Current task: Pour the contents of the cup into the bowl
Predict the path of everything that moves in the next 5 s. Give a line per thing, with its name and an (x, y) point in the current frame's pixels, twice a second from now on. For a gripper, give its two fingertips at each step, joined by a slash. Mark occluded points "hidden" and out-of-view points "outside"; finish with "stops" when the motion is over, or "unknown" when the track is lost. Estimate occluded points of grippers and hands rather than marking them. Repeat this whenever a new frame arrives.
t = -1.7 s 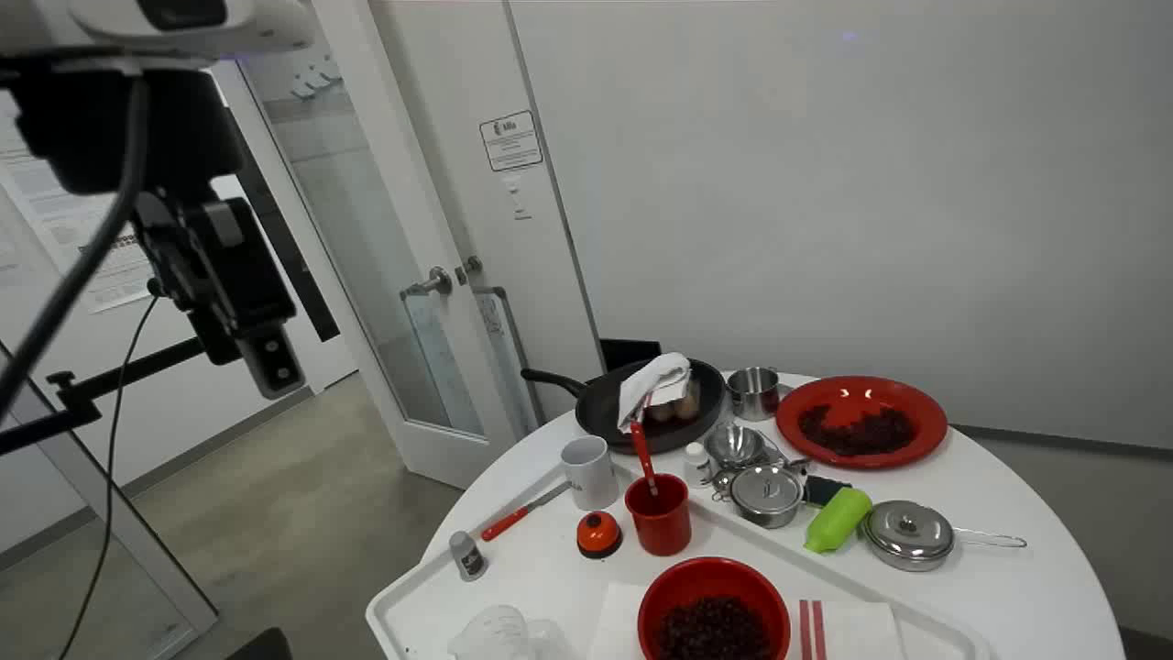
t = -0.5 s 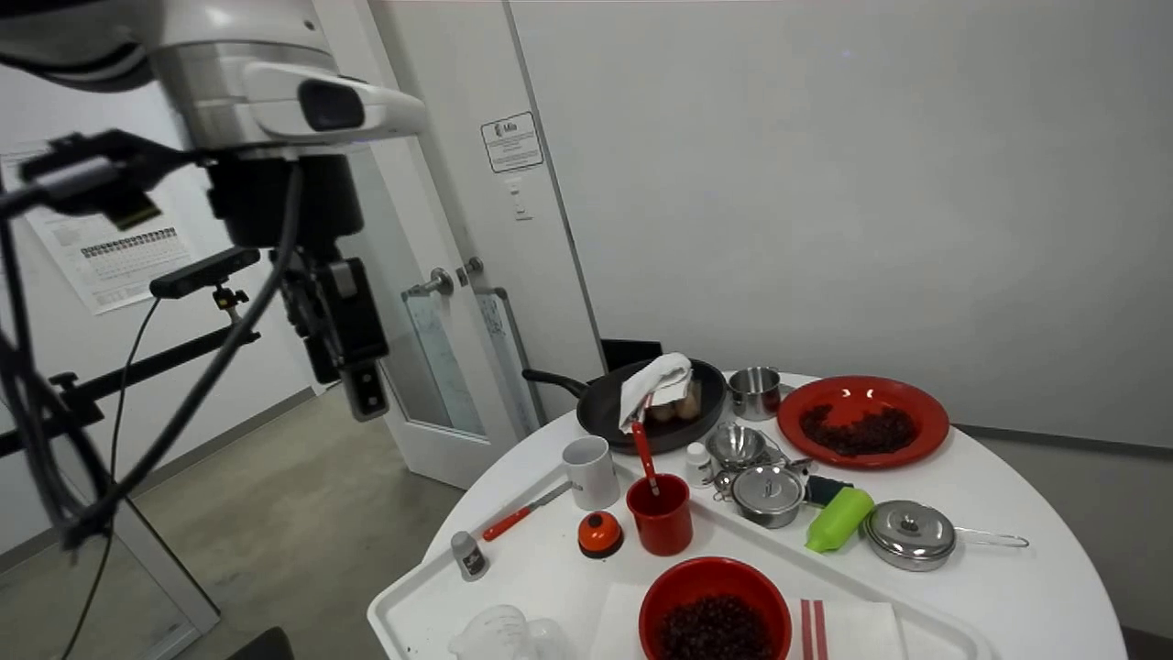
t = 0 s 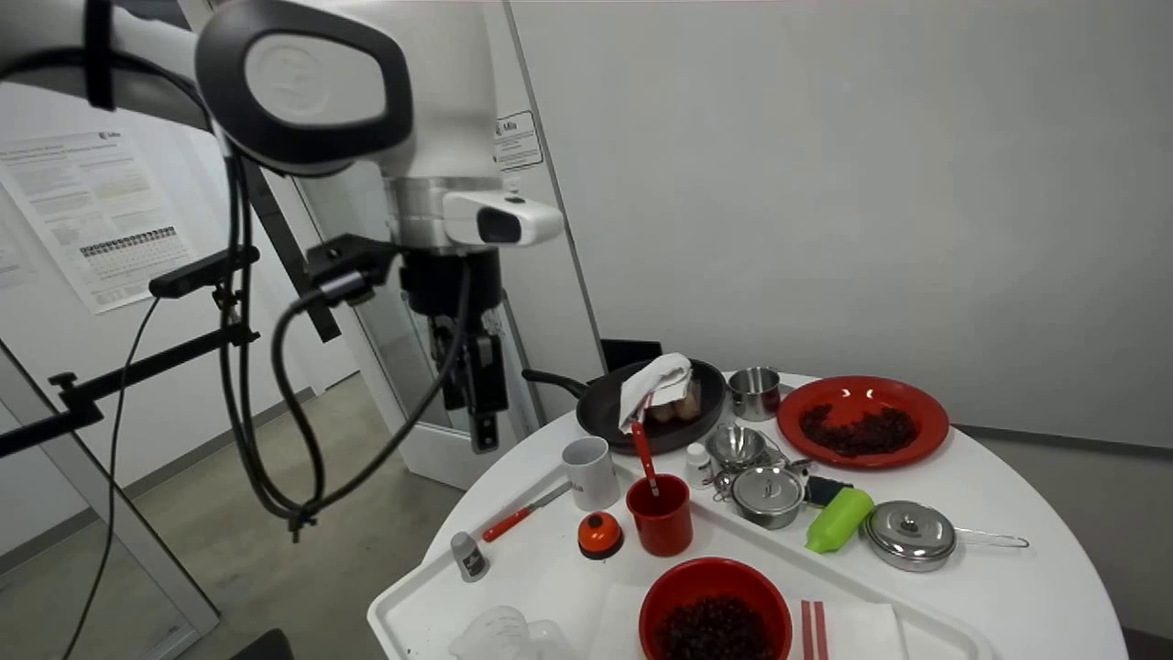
gripper: (489, 451)/(461, 412) (534, 525)/(513, 473) (521, 588)/(508, 528) (504, 632)/(496, 566) (501, 646)/(494, 583) (506, 657)/(501, 596) outside/(527, 606) outside/(543, 609) outside/(548, 615) outside/(544, 635) outside/(540, 650)

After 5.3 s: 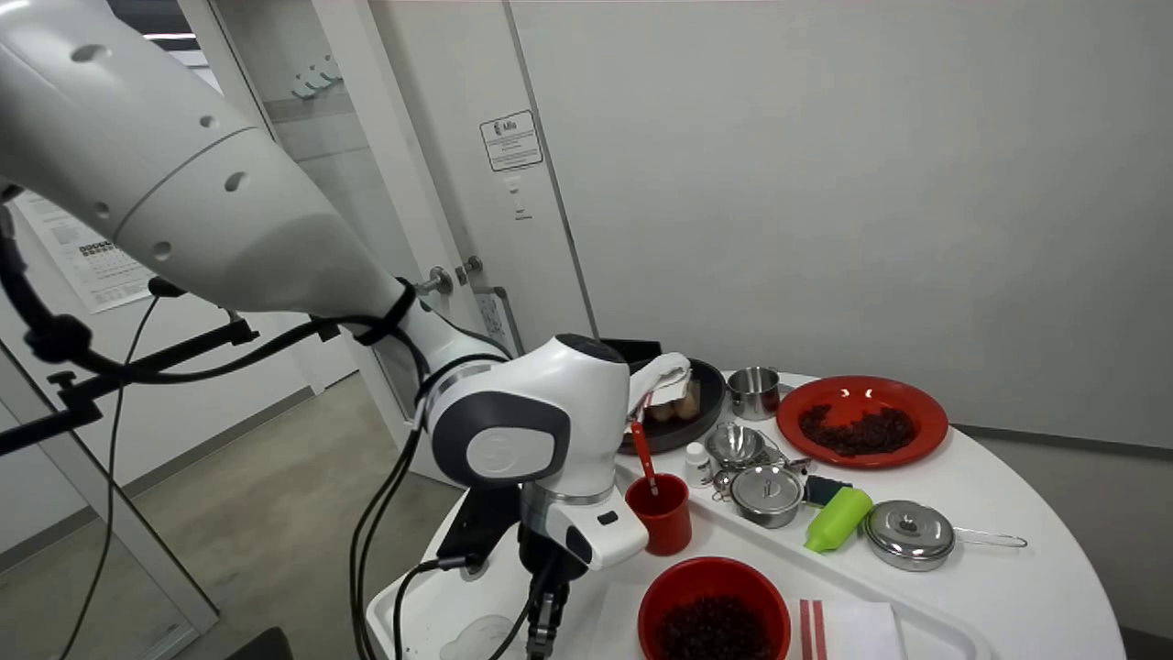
clear plastic measuring cup: (500, 656) (493, 649) (531, 605) (571, 559) (620, 538) (677, 539) (717, 546) (725, 582) (732, 580) (745, 549) (754, 528)
gripper: outside/(541, 651) outside/(537, 641) (539, 624)/(539, 605) (598, 548)/(596, 534) (678, 474)/(675, 463) (722, 473)/(722, 465) (730, 482)/(733, 478) (729, 503)/(734, 503) (719, 500)/(726, 504) (724, 466)/(733, 471) (733, 449)/(745, 456)

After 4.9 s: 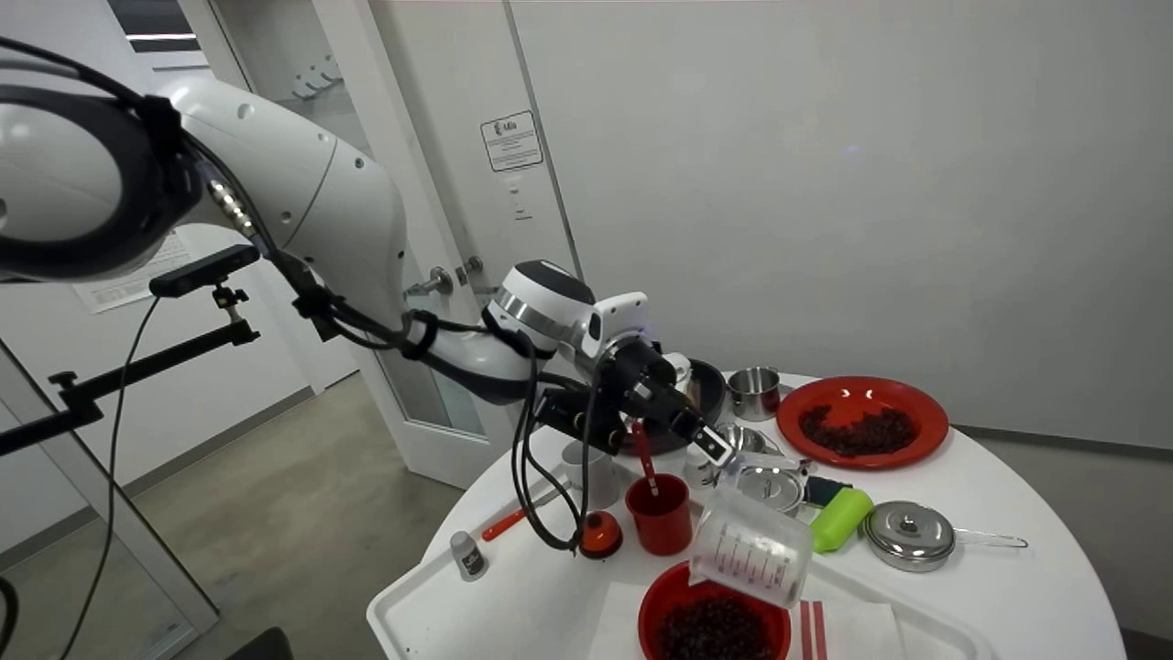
clear plastic measuring cup: (753, 539) (757, 499) (749, 475) (747, 466) (751, 457) (754, 437) (749, 426) (742, 437) (734, 448) (727, 461) (718, 480)
gripper: (732, 456)/(743, 463) (731, 419)/(745, 427) (717, 394)/(735, 404) (715, 388)/(733, 399) (716, 383)/(736, 391) (707, 367)/(729, 372) (695, 355)/(718, 358) (696, 341)/(720, 343) (690, 353)/(713, 356) (691, 403)/(710, 412) (702, 407)/(714, 419)

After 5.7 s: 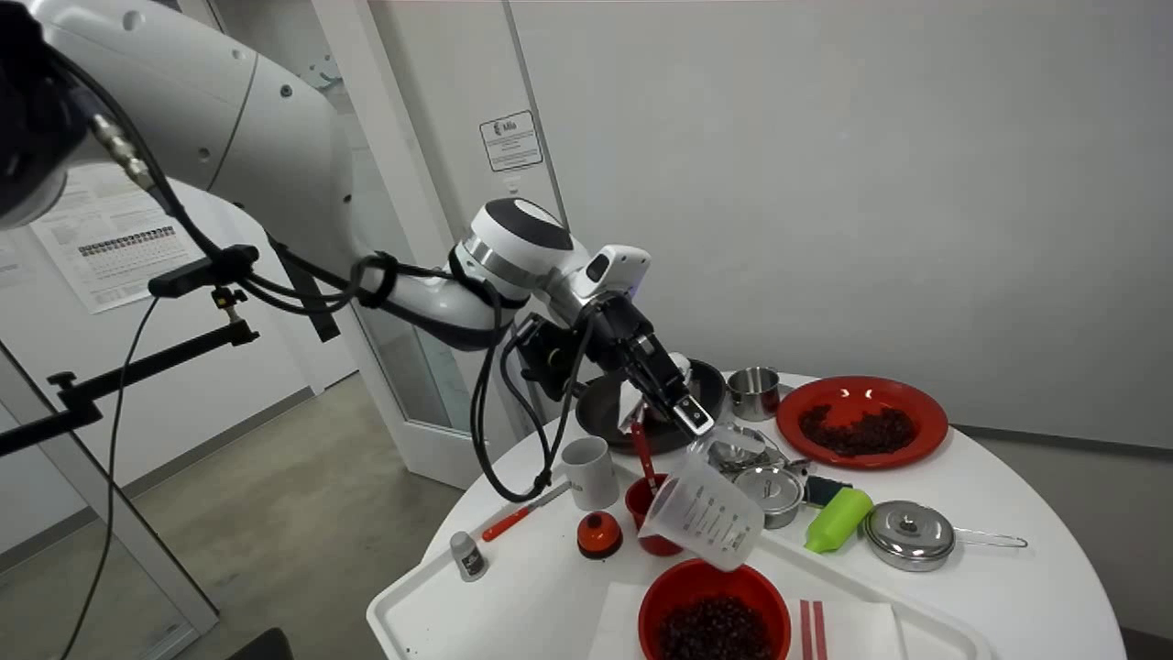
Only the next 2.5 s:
clear plastic measuring cup: (706, 508) (658, 534) (570, 565) (503, 596) (510, 606) (516, 616)
gripper: (711, 427)/(711, 436) (682, 467)/(675, 471) (610, 496)/(599, 497) (531, 549)/(519, 548) (533, 552)/(522, 549) (556, 565)/(546, 561)

